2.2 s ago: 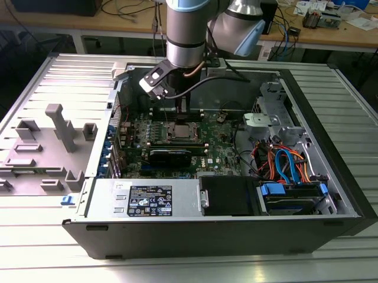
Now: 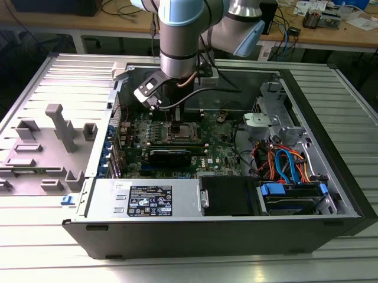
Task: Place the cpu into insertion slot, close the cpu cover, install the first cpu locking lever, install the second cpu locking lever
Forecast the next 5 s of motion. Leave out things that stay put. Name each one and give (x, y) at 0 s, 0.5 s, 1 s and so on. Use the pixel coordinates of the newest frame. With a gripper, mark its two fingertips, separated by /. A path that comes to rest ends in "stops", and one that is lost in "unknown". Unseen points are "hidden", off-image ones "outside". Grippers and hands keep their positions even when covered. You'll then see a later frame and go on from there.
gripper: (175, 130)/(175, 130) (181, 130)/(181, 130) (183, 130)/(183, 130) (183, 130)/(183, 130) (183, 130)/(183, 130) (183, 130)/(183, 130) (184, 129)/(184, 129) (184, 125)/(184, 125) stops

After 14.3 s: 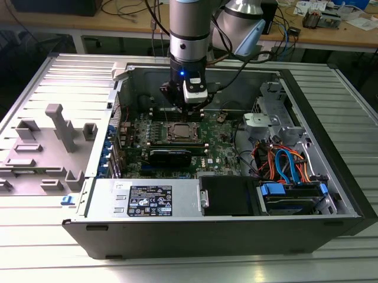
gripper: (185, 120)/(185, 120) (185, 118)/(185, 118) (185, 116)/(185, 116) (185, 116)/(185, 116) (184, 116)/(184, 116) (179, 116)/(179, 116) (174, 116)/(174, 115) (171, 115)/(170, 115) stops

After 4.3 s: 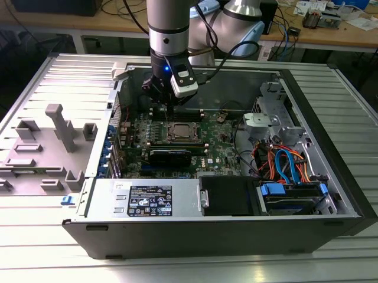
gripper: (171, 115)/(170, 115) (171, 115)/(170, 115) (168, 115)/(167, 115) (165, 115)/(164, 115) (164, 114)/(163, 114) (161, 114)/(161, 114) (159, 114)/(158, 114) (159, 113)/(158, 113) (158, 112)/(158, 112) stops

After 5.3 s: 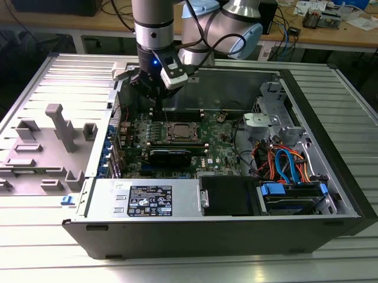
thin metal locking lever: (166, 116) (166, 116) (167, 116) (167, 116) (168, 116) (168, 116) (168, 116) (168, 116) (168, 116) (170, 116) (176, 116)
gripper: (160, 109)/(159, 109) (161, 108)/(160, 108) (162, 108)/(162, 108) (164, 107)/(163, 107) (165, 107)/(165, 107) (165, 107)/(165, 107) (165, 107)/(165, 107) (165, 107)/(165, 107) (164, 107)/(164, 107) (165, 107)/(165, 107) (169, 108)/(169, 108)

